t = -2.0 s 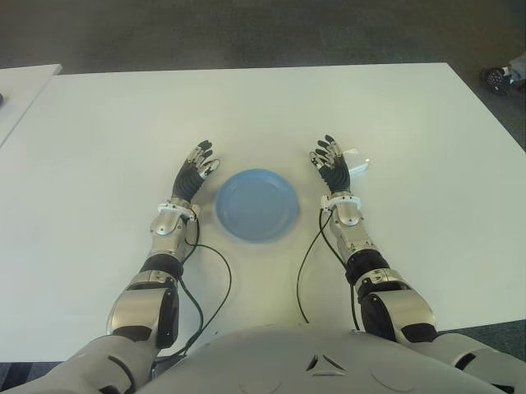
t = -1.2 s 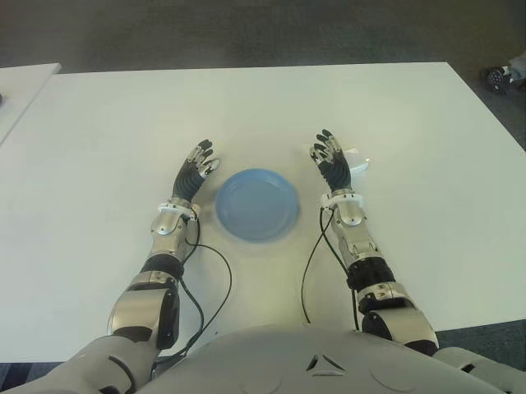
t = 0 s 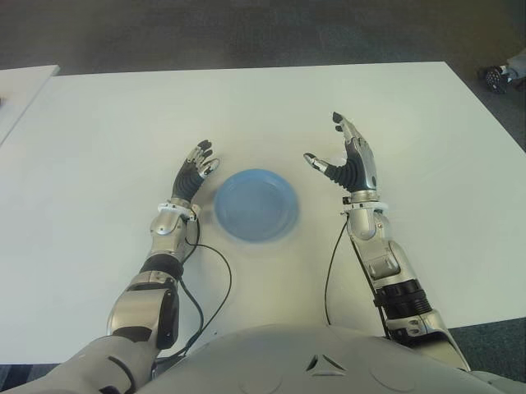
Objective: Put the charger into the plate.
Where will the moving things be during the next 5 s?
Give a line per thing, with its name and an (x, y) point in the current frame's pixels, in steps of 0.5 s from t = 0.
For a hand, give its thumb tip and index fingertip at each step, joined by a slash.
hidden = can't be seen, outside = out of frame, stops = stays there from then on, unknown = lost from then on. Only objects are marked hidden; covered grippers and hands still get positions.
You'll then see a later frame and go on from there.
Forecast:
white charger: (353, 163) (353, 163) (353, 163) (353, 163) (353, 163) (353, 161) (353, 161) (353, 161) (353, 161) (351, 161) (342, 164)
left robot hand: (218, 160)/(211, 152) (218, 161)/(211, 152) (218, 161)/(212, 152) (218, 162)/(213, 152) (219, 162)/(214, 153) (219, 162)/(214, 153) (219, 162)/(215, 153) (219, 162)/(217, 154) (218, 162)/(218, 156) stops
right robot hand: (304, 154)/(334, 113) (313, 162)/(346, 120) (321, 165)/(351, 132) (326, 169)/(356, 142) (327, 170)/(355, 148) (332, 161)/(361, 143) (333, 158)/(362, 139) (332, 158)/(362, 138) (332, 156)/(362, 138) (329, 158)/(357, 141) (322, 167)/(346, 147)

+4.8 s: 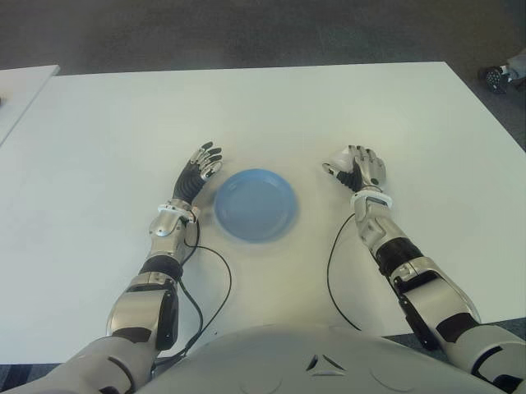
white charger: (344, 163) (339, 166) (336, 169) stops
right robot hand: (323, 165)/(349, 146) (320, 171)/(341, 149) (317, 174)/(339, 153) (317, 174)/(339, 154) (318, 176)/(339, 155) (317, 176)/(338, 155) (316, 176)/(337, 154) stops

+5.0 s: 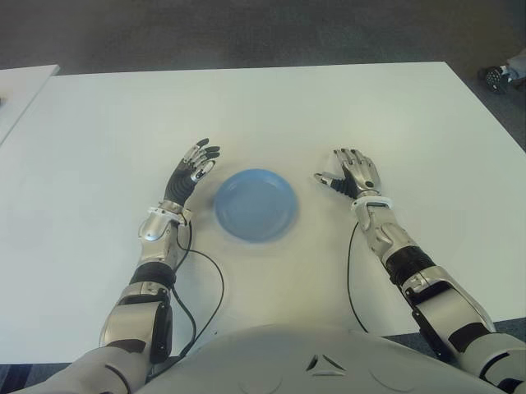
white charger: (336, 171) (338, 173) (339, 176) (339, 175) (339, 174) (339, 169) (339, 162) (334, 158) (306, 167) (288, 177) (275, 186)
left robot hand: (214, 162)/(219, 154) (213, 162)/(218, 154) (196, 144)/(214, 140) (195, 147)/(210, 144) (194, 149)/(206, 149) (195, 154)/(201, 156) (196, 156)/(198, 154) stops
right robot hand: (314, 175)/(334, 151) (316, 178)/(336, 157) (317, 178)/(343, 161) (316, 177)/(341, 159) (314, 175)/(339, 157) (312, 171)/(338, 151) (311, 168)/(338, 144) (305, 167)/(332, 140) (279, 180)/(305, 149) (262, 191)/(286, 157) (250, 202)/(273, 166)

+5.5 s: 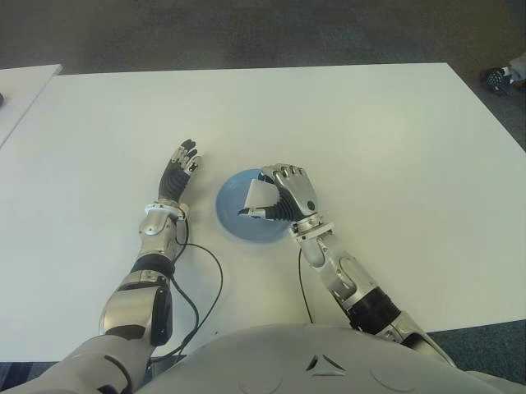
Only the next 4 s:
white charger: (263, 196) (265, 209) (258, 205) stops
left robot hand: (199, 158)/(196, 151) (200, 158)/(197, 152) (201, 160)/(200, 153) (202, 161)/(204, 154) stops
right robot hand: (238, 213)/(260, 176) (243, 209)/(256, 155) (245, 210)/(256, 160) (250, 205)/(263, 155) (259, 196)/(276, 148) (285, 170)/(310, 137) (292, 164)/(317, 136) (295, 162)/(318, 138) (297, 161)/(318, 139)

